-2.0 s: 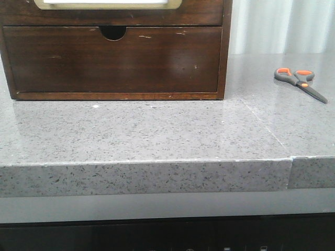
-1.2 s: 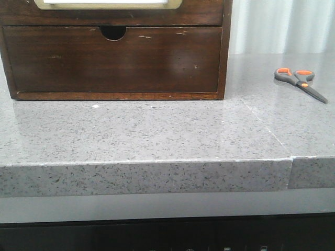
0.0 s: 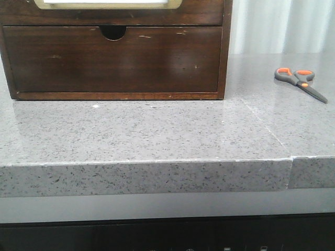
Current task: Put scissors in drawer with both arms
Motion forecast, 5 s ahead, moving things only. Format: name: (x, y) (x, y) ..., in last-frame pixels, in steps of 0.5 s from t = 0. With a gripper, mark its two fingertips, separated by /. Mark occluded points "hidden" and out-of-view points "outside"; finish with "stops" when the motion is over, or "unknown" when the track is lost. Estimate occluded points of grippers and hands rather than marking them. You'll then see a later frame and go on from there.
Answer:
wooden drawer with white handle: (111, 11) (111, 11) (111, 11) (111, 11) (111, 11) (111, 11) (111, 11) (111, 11) (118, 14) (124, 19) (125, 20)
left gripper: outside outside outside outside outside outside (60, 28)/(56, 0) (67, 14)/(64, 0) (46, 18)/(44, 0) (24, 36)/(21, 0) outside

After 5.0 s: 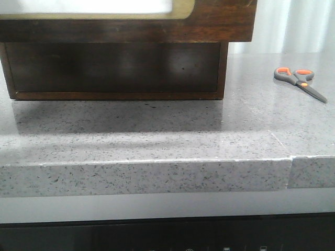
grey and orange scissors: (300, 83) (300, 83) (300, 83) (300, 83) (300, 83) (302, 82) (304, 76) (307, 65) hidden hidden hidden
right gripper: outside outside outside (331, 62)/(334, 62) (304, 77)/(334, 76) (297, 88)/(323, 87) (307, 83)/(316, 83) (310, 72)/(320, 73) outside outside outside

